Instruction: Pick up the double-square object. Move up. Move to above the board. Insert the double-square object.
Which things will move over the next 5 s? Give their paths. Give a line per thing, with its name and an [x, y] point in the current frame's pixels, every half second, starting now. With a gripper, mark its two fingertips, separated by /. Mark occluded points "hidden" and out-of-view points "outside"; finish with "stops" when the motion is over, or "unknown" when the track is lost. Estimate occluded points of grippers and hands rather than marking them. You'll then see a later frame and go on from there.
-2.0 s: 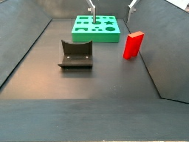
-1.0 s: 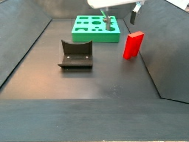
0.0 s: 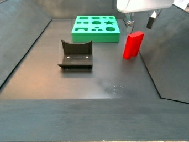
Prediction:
red double-square peg: [133, 45] [133, 45] [134, 45] [135, 45] [136, 44] [137, 40] [139, 31] [141, 18] [143, 4] [143, 1] hidden
gripper: [130, 32]/[147, 29] [128, 38]/[144, 34] [127, 48]/[141, 43] [131, 48]/[138, 45] [132, 46]/[138, 44] [133, 43]/[139, 40] [134, 34]/[141, 32] [136, 19]/[144, 18] [139, 1]/[148, 1] outside outside

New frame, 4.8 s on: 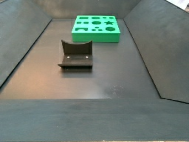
red double-square peg: hidden hidden hidden hidden hidden hidden [87, 0] [85, 1] [83, 4] [83, 8] [83, 12]
gripper: outside outside outside outside outside outside outside outside outside [75, 8]/[82, 8] [79, 13]/[86, 13]

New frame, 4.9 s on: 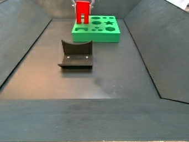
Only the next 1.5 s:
red double-square peg: [83, 12] [83, 14] [82, 17] [82, 19]
gripper: [79, 12]/[86, 13] [79, 13]/[86, 13] [79, 13]/[86, 14] [79, 20]/[86, 21]

